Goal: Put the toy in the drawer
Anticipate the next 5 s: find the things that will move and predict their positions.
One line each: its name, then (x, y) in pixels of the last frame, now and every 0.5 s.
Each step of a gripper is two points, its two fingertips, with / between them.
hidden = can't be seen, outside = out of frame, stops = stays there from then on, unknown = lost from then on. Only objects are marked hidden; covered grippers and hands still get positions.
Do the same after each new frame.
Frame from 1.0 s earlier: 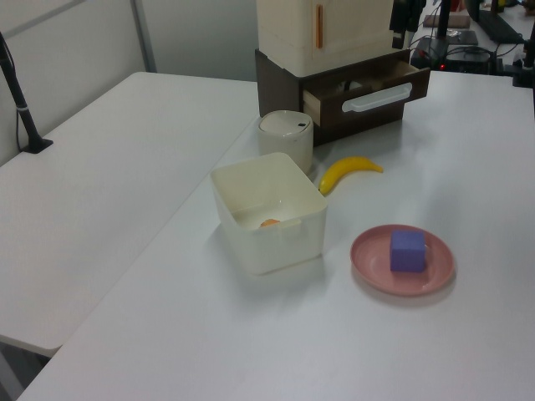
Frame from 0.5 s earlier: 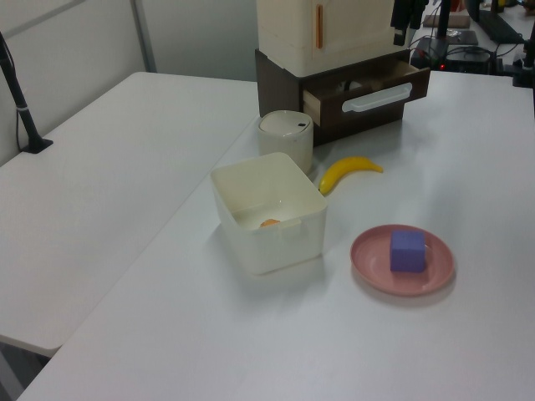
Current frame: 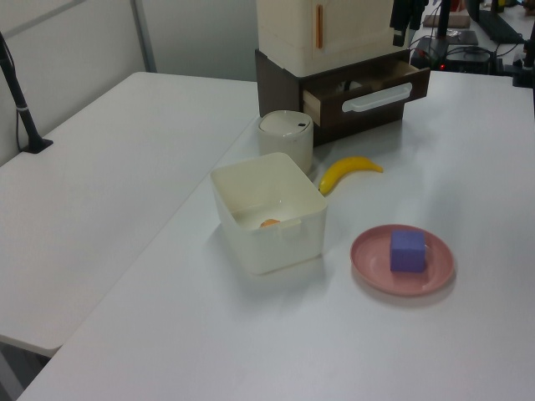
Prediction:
gripper: (413, 29)/(398, 44) (413, 30)/(398, 45) (414, 30)/(398, 45) (414, 30)/(398, 45) (413, 30)/(398, 45) (413, 30)/(398, 45) (415, 30)/(399, 45) (407, 37)/(388, 56) (392, 39)/(370, 56) (381, 56)/(358, 73) (378, 69)/(356, 88)

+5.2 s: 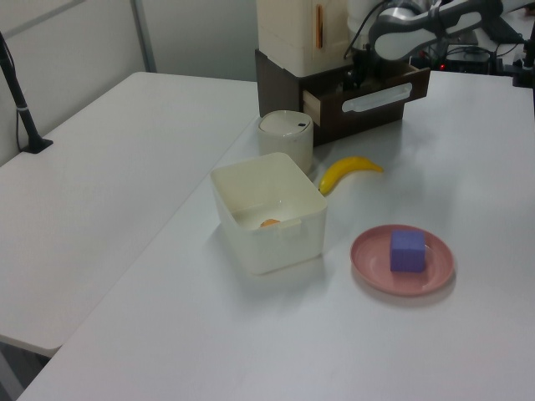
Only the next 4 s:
gripper: (377, 77)/(356, 96) (371, 89)/(358, 103) (364, 92)/(360, 95) (363, 89)/(359, 92) (371, 68)/(350, 86) (388, 52)/(364, 69) (414, 29)/(388, 44) (421, 19)/(401, 34) (422, 20)/(402, 36)

